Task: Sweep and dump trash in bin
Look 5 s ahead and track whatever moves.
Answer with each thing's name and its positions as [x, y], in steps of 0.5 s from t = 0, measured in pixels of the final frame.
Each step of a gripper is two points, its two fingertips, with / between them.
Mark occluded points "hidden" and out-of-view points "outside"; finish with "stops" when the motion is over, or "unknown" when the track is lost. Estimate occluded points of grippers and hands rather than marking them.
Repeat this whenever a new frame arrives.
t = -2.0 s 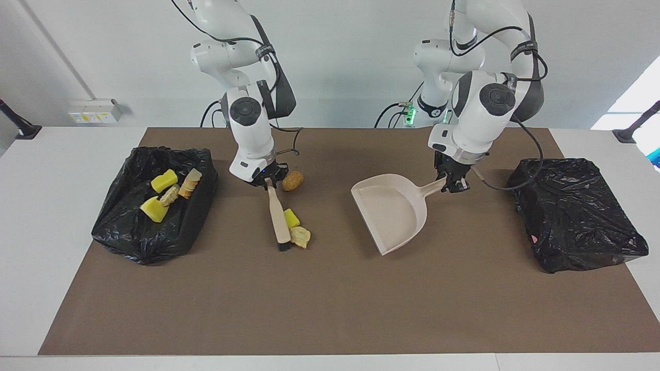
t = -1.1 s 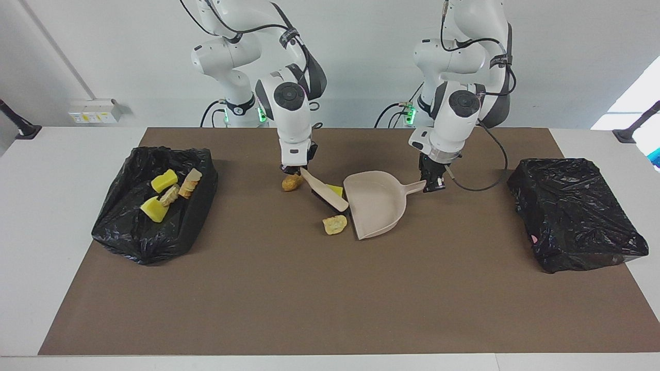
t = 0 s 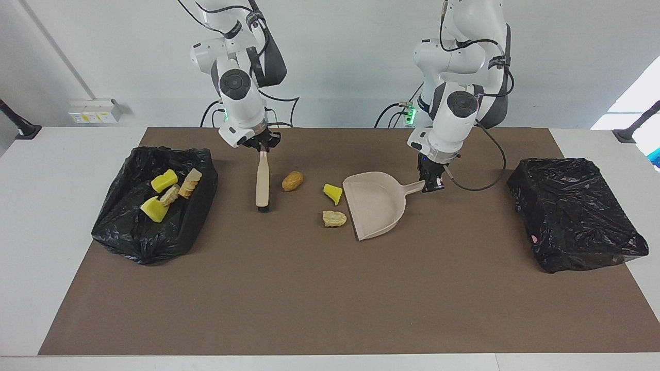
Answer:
beige hand brush: [263, 179] [281, 163] [307, 184] [338, 182] [366, 179] [353, 171] [352, 159] [357, 149] stops
beige dustpan: [377, 203] [377, 203] [377, 203] [377, 203] [378, 203] [393, 208] [421, 212] [462, 210] [531, 189] [586, 174] [605, 173]
yellow sponge piece: [333, 193] [333, 193] [335, 193] [359, 190] [381, 188] [387, 194] [411, 198] [449, 195] [512, 176] [562, 162] [584, 162]
brown oval bread roll: [292, 180] [293, 180] [319, 193] [358, 197] [395, 201] [412, 204] [441, 205] [483, 199] [552, 179] [604, 162] [623, 162]
pale pastry piece: [334, 218] [334, 218] [335, 218] [362, 218] [389, 217] [403, 219] [434, 222] [480, 220] [550, 199] [604, 183] [622, 183]
robot's left gripper: [421, 184]/[425, 192] [421, 184]/[425, 192] [421, 184]/[425, 192] [422, 184]/[425, 192] [422, 184]/[426, 192] [428, 186]/[433, 193] [451, 181]/[458, 188] [499, 169]/[507, 176] [563, 146]/[573, 152] [613, 127]/[624, 132] [650, 123]/outside
robot's right gripper: [261, 150]/[268, 150] [286, 136]/[293, 138] [310, 158]/[317, 160] [342, 165]/[349, 164] [351, 155]/[357, 152] [323, 144]/[331, 141] [335, 128]/[343, 127] [351, 125]/[358, 124] [354, 133]/[362, 133] [344, 125]/[370, 125] [316, 118]/[346, 116]

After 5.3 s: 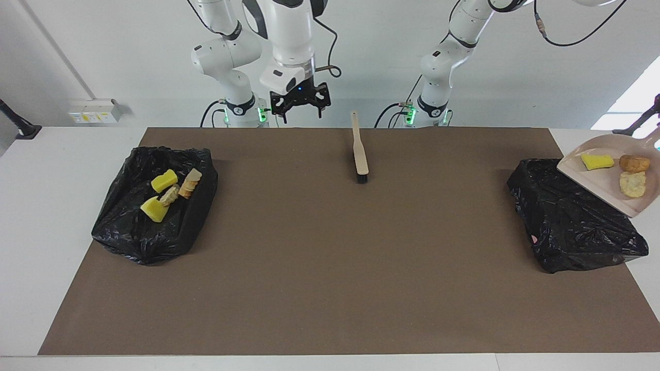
beige dustpan: [617, 172] [618, 175] [622, 178] [633, 181] [633, 180] [617, 184] [601, 189] [540, 203] [467, 220] [401, 242] [376, 252]
yellow sponge piece: [597, 162] [583, 167] [585, 171] [581, 192] [590, 194] hidden hidden [590, 194] stops
brown oval bread roll: [634, 163] [562, 196] [557, 198] [557, 198] [557, 198] [557, 198] hidden [557, 198] stops
pale pastry piece: [633, 183] [562, 217] stops
robot's left gripper: outside outside outside outside outside outside [621, 126]/[637, 129] [532, 139]/[545, 141] [455, 167]/[467, 168] [398, 186]/[408, 188] [376, 204]/[385, 206]
robot's right gripper: [286, 121]/[318, 116] [228, 125]/[263, 119] [169, 130]/[205, 127] [137, 135]/[174, 135] [142, 133]/[178, 135] [151, 135]/[186, 135] stops

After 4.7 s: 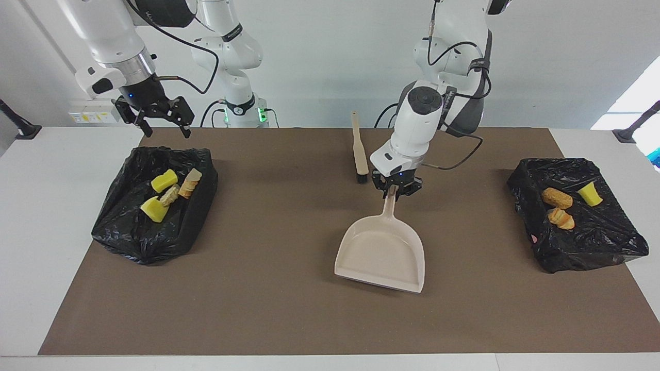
beige dustpan: [381, 249] [375, 253] [367, 254] stops
robot's left gripper: [385, 198]/[395, 200] [372, 204]/[382, 205] [366, 206]/[376, 207] [359, 208]/[370, 209] [366, 206]/[395, 205] [406, 205]/[436, 202] [449, 179]/[481, 178] [478, 169]/[511, 170] [508, 146]/[545, 146] [513, 133]/[551, 134] [511, 125]/[548, 125]

